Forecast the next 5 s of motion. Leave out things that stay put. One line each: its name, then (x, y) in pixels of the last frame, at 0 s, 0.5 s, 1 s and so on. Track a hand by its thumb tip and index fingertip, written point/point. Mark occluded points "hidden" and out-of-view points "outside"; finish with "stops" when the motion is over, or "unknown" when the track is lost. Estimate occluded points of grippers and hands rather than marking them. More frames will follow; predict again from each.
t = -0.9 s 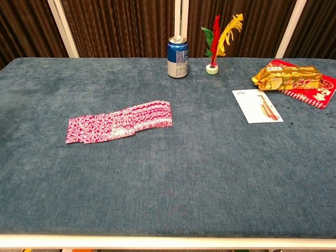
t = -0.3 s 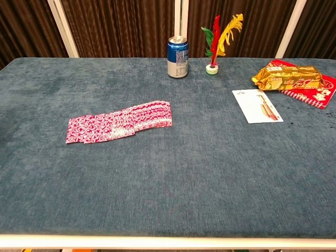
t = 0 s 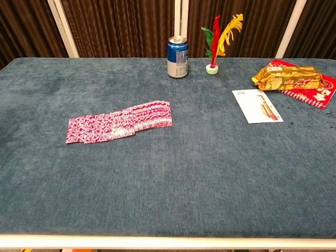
red patterned playing card: (80, 129) (80, 129) (80, 129) (80, 129) (80, 129) (80, 129) (80, 130) (56, 138) (42, 145) (40, 147) (40, 147)
left hand: outside outside (0, 105)/(5, 78) (22, 141)/(58, 118) (45, 142)/(75, 123) (53, 134)/(80, 118) (55, 141)/(82, 124) (29, 152)/(60, 133) (13, 155)/(45, 136) (41, 136)/(72, 117) (70, 135)/(99, 120)

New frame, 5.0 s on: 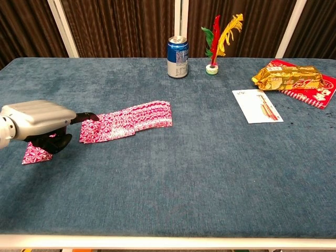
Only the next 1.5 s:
red patterned playing card: (93, 128) (89, 128) (72, 117) (58, 110)
left hand: (70, 135)/(99, 120) (68, 141)/(96, 125) (53, 132)/(79, 118) (39, 119)/(62, 108)

